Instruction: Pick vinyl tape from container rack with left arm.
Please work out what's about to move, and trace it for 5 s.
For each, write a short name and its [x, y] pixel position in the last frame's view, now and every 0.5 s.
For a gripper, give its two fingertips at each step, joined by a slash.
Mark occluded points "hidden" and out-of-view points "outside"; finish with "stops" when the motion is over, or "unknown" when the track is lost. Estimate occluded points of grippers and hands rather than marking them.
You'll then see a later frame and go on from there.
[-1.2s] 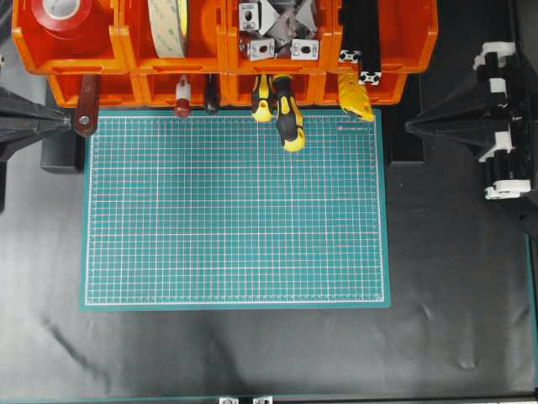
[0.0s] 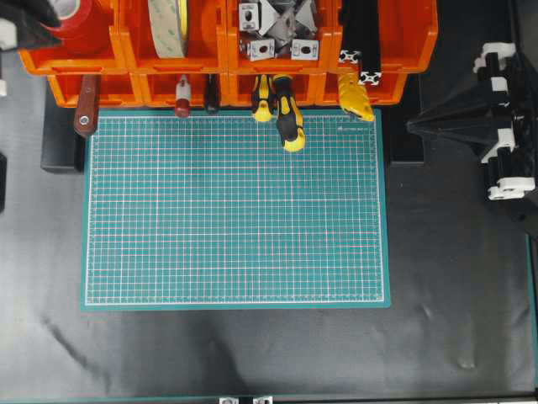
red vinyl tape roll: [62, 9] [62, 9] [64, 8] [81, 52] [98, 97] [127, 146] [204, 208] [219, 220] [219, 220] [219, 220] hidden
robot's left gripper: [65, 20]/[65, 49] [72, 1]/[77, 75] [74, 6]/[81, 76] [73, 24]/[74, 43] outside/[62, 9] [150, 177]/[145, 201] [214, 233]/[210, 250] [226, 240]/[223, 256] [229, 234]/[226, 251] [227, 211]/[217, 267] [186, 195]/[171, 263]
robot's right gripper: [417, 128]/[416, 118] [418, 133]/[417, 123] [418, 133]/[417, 123] [418, 133]/[417, 123] [419, 133]/[418, 123] [425, 131]/[423, 121] [433, 129]/[432, 119] stops

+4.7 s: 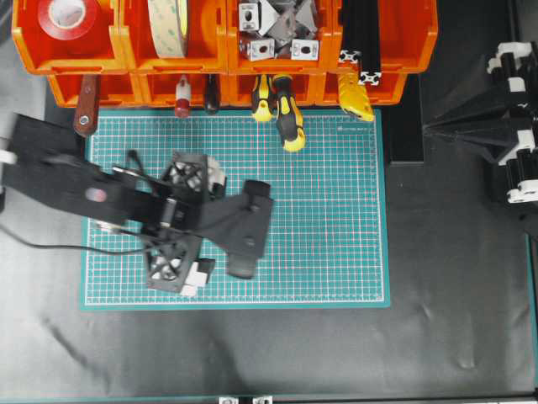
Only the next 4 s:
robot's left gripper: [225, 209]/[213, 268] [142, 179]/[124, 250] [23, 128]/[0, 204] outside outside outside outside [2, 103]/outside [4, 105]/outside
robot's right gripper: [435, 131]/[433, 121] [436, 132]/[434, 122] [437, 133]/[435, 123] [447, 129]/[445, 119] stops

